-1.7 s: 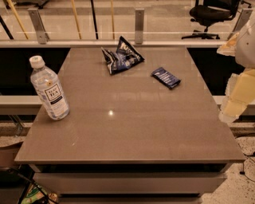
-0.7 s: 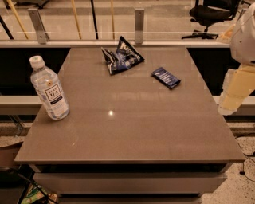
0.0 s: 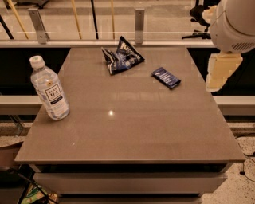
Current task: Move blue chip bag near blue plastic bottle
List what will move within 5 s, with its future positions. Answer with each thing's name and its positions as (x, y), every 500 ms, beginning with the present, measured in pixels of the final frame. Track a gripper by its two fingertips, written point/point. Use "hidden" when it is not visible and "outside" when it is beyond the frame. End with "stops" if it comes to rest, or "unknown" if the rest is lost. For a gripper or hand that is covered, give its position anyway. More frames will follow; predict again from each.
robot gripper: (211, 90)/(204, 15) (201, 78)/(188, 12) (191, 67)/(173, 9) (185, 59)/(167, 8) (183, 56)/(164, 8) (178, 57)/(159, 10) (169, 58)/(150, 14) (158, 60)/(139, 17) (150, 61)/(131, 21) (142, 64)/(123, 25) (135, 68)/(116, 32)

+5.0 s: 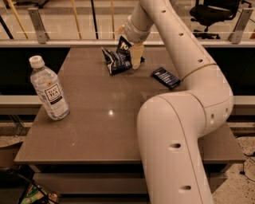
blue chip bag: (123, 58) (122, 57) (122, 57) (122, 56) (122, 56) (118, 54) (115, 49) (112, 42) (109, 34) (106, 55) (103, 75)
robot gripper: (135, 68)/(116, 32) (131, 67)/(115, 39) (126, 66)/(114, 46) (122, 65)/(114, 52) (120, 63)/(114, 53) (116, 62)/(111, 51) (112, 57)/(108, 47) (109, 50)/(105, 41) (105, 42)/(103, 35) (102, 63)/(100, 55) (98, 83)/(98, 74)

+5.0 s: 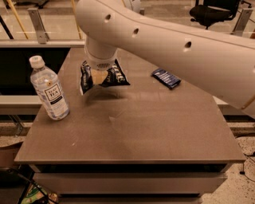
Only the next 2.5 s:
blue chip bag: (103, 75) (101, 83) (99, 91) (98, 96) (96, 95) (94, 94)
robot gripper: (98, 83)/(98, 74) (95, 91)/(96, 82) (93, 98)/(94, 90) (91, 103)/(92, 93) (92, 109)/(92, 84) (92, 116)/(92, 76)

